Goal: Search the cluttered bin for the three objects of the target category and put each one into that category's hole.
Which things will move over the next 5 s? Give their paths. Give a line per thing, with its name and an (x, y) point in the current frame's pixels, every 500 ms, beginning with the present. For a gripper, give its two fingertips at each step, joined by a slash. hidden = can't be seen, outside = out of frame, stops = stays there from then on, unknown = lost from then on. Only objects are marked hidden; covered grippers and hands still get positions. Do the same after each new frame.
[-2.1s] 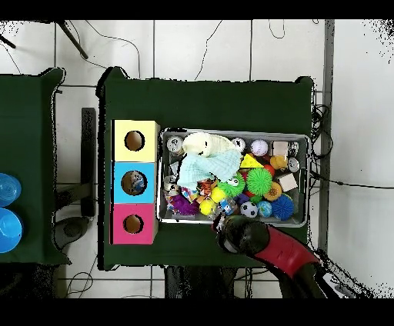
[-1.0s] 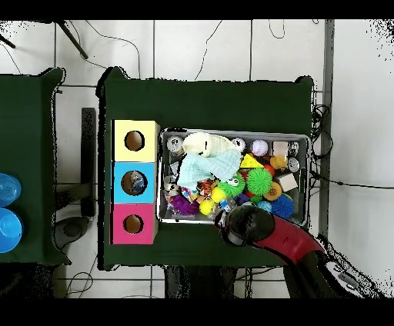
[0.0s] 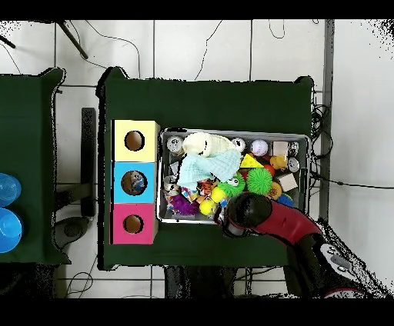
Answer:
gripper: (221, 222)/(231, 227) (221, 220)/(232, 224) (222, 220)/(233, 224) (222, 220)/(233, 225) (222, 220)/(233, 225) (223, 212)/(233, 218) (220, 202)/(230, 209) (220, 194)/(230, 201) (225, 188)/(234, 196) (228, 184)/(237, 192) (229, 190)/(238, 197)

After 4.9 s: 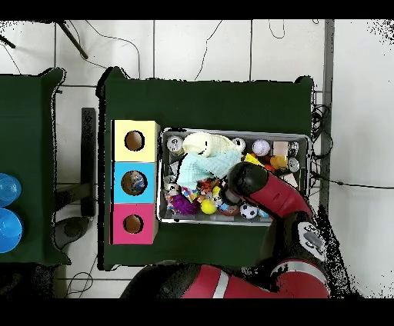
gripper: (228, 188)/(238, 195) (234, 187)/(244, 195) (247, 187)/(257, 195) (248, 181)/(257, 190) (256, 155)/(266, 164) (260, 155)/(270, 161) (254, 167)/(265, 173) (250, 176)/(260, 182) (253, 195)/(263, 201) (243, 210)/(255, 214) (212, 229)/(223, 231)

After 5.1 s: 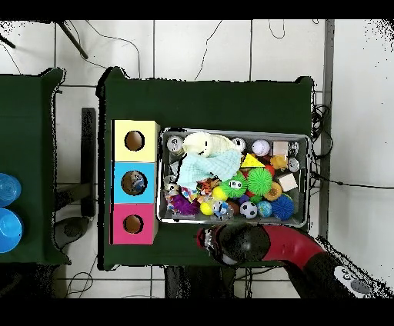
gripper: (200, 238)/(212, 238) (190, 245)/(202, 245) (201, 245)/(214, 244) (214, 238)/(227, 237) (214, 233)/(226, 229) (209, 225)/(220, 220) (217, 219)/(228, 216) (230, 209)/(242, 206) (227, 195)/(239, 192) (212, 193)/(224, 190) (208, 196)/(220, 192)

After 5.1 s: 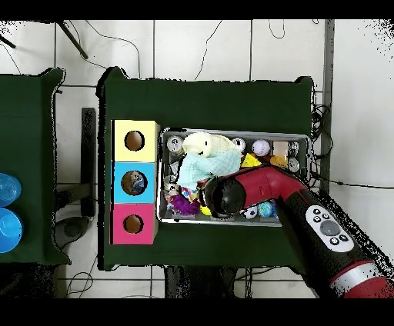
gripper: (209, 196)/(220, 192) (212, 200)/(224, 197) (204, 210)/(215, 206) (188, 209)/(199, 204) (189, 209)/(199, 204) (204, 207)/(215, 202) (210, 214)/(222, 210) (198, 220)/(209, 215) (198, 220)/(208, 215) (208, 221)/(219, 217) (210, 222)/(220, 218)

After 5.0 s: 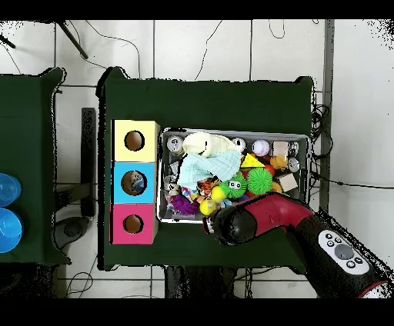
plastic-wrapped blue and white toy: (226, 207) (226, 207) (228, 206) (228, 206) (228, 205) (228, 205) (227, 204) (223, 206) (221, 207) (218, 208) (213, 208)
gripper: (210, 222)/(220, 218) (210, 218)/(221, 214) (215, 216)/(226, 212) (220, 221)/(232, 217) (232, 217)/(244, 213) (243, 205)/(255, 202) (236, 202)/(248, 201) (228, 203)/(239, 202) (227, 206)/(238, 206) (224, 208)/(236, 208) (220, 204)/(225, 204)

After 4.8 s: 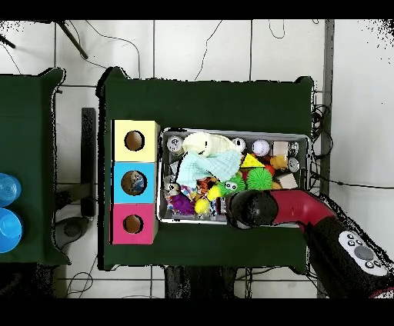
plastic-wrapped blue and white toy: (214, 208) (209, 209) (208, 209) (201, 215) (198, 218) (188, 217) (164, 218) (138, 221) (129, 220) (127, 218) (123, 216)
gripper: (223, 206)/(233, 206) (217, 206)/(222, 205) (216, 205)/(221, 205) (212, 207)/(217, 207) (210, 213)/(215, 213) (207, 209)/(212, 209) (188, 208)/(193, 209) (163, 211)/(169, 212) (148, 212)/(153, 213) (146, 211)/(152, 213) (143, 211)/(148, 213)

